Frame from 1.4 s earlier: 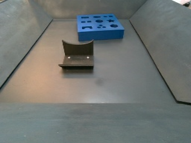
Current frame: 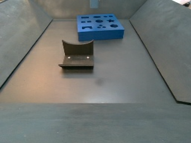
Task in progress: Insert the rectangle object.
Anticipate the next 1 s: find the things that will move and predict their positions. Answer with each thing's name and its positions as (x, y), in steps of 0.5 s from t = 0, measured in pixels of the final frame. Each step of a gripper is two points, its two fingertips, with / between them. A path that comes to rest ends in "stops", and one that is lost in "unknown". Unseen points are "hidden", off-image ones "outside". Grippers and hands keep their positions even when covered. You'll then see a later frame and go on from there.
light blue rectangular peg: (94, 1) (90, 7) (85, 7)
robot gripper: outside (85, 4)/(94, 4) (81, 6)/(90, 6)

